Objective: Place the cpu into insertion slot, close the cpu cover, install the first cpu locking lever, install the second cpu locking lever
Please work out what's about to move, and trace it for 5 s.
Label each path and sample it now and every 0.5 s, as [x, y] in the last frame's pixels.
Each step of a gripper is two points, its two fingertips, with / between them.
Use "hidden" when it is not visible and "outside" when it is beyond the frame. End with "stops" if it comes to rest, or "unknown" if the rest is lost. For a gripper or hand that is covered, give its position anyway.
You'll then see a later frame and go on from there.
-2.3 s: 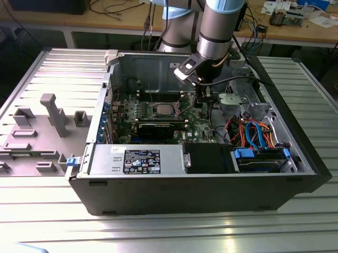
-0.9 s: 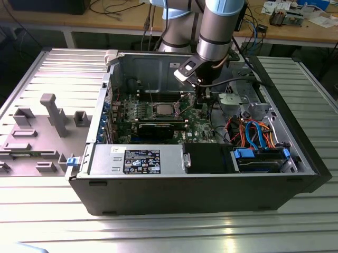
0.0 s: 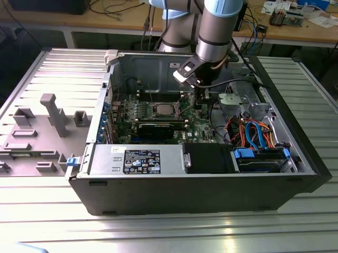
metal CPU socket cover: [184, 104] [183, 104] [182, 103] [181, 103] [179, 103] [178, 103] [177, 103] [174, 103] [167, 106] stops
gripper: [197, 108]/[197, 108] [195, 108]/[195, 108] [192, 108]/[192, 108] [191, 108]/[191, 108] [189, 108]/[189, 108] [186, 108]/[186, 108] [183, 108]/[183, 108] [181, 108]/[181, 108] [179, 108]/[179, 108] [177, 108]/[177, 108] [176, 108]/[176, 108]

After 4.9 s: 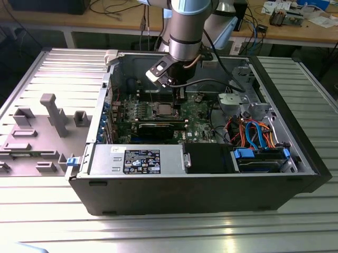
gripper: [176, 108]/[176, 108] [175, 108]/[175, 108] [174, 108]/[174, 108] [173, 108]/[173, 108] [171, 108]/[171, 108] [170, 108]/[170, 108] [168, 109]/[168, 108] [166, 109]/[166, 108] [165, 109]/[165, 109] [163, 109]/[163, 109] [160, 110]/[160, 110]

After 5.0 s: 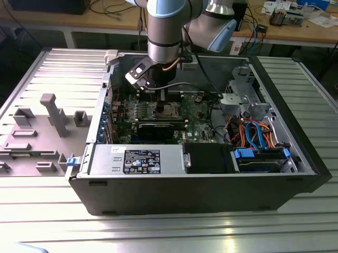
gripper: [160, 110]/[160, 110] [160, 110]/[160, 110] [160, 111]/[160, 111] [160, 111]/[160, 111] [161, 109]/[161, 108] [163, 108]/[163, 108] [163, 106]/[163, 105] [163, 104]/[163, 103] [163, 101]/[163, 101] stops

